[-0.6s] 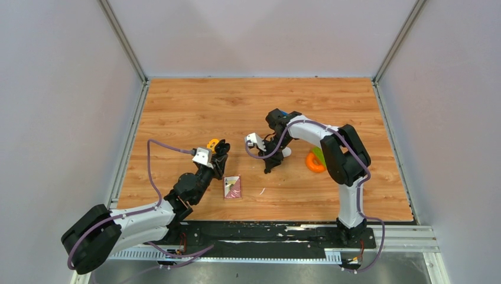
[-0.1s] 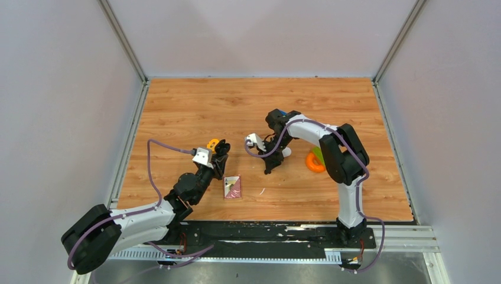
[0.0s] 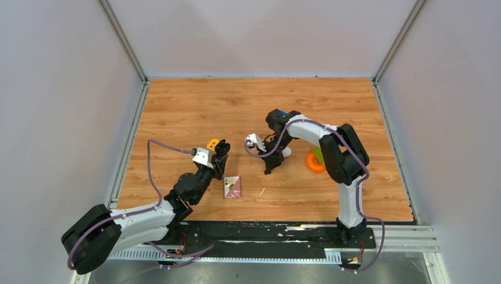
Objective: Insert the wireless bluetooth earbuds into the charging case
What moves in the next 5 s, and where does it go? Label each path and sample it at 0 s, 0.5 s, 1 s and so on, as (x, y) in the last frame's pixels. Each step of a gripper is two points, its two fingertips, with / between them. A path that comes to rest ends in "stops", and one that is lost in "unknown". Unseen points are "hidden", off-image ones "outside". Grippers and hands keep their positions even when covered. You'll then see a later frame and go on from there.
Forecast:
black earbud charging case: (222, 147) (236, 153) (250, 159) (262, 171) (264, 173) stops
robot's left gripper: (222, 152)/(227, 154) (223, 153)/(228, 154) (249, 161)/(252, 165) (262, 176)/(263, 180) (264, 176)/(265, 181) stops

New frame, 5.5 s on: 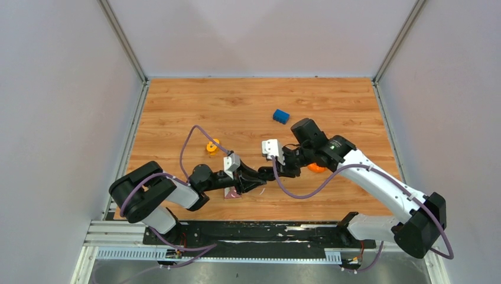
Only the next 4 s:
black earbud charging case: (266, 173) (268, 174) (268, 175) (268, 176) (268, 176) (269, 174) (271, 168) (269, 163) (264, 163)
robot's left gripper: (266, 177)/(267, 182) (266, 177)/(267, 182) (266, 179)/(267, 184) (266, 180)/(267, 185) (266, 179)/(267, 184) (266, 176)/(267, 180) (270, 171)/(273, 173) (267, 167)/(271, 167) (231, 141)/(244, 144)
robot's right gripper: (274, 176)/(273, 172) (278, 176)/(277, 165) (276, 178)/(276, 165) (275, 180)/(275, 167) (275, 184)/(273, 171) (279, 186)/(277, 170) (289, 154)/(300, 134) (293, 147)/(307, 129) (298, 141)/(317, 125)

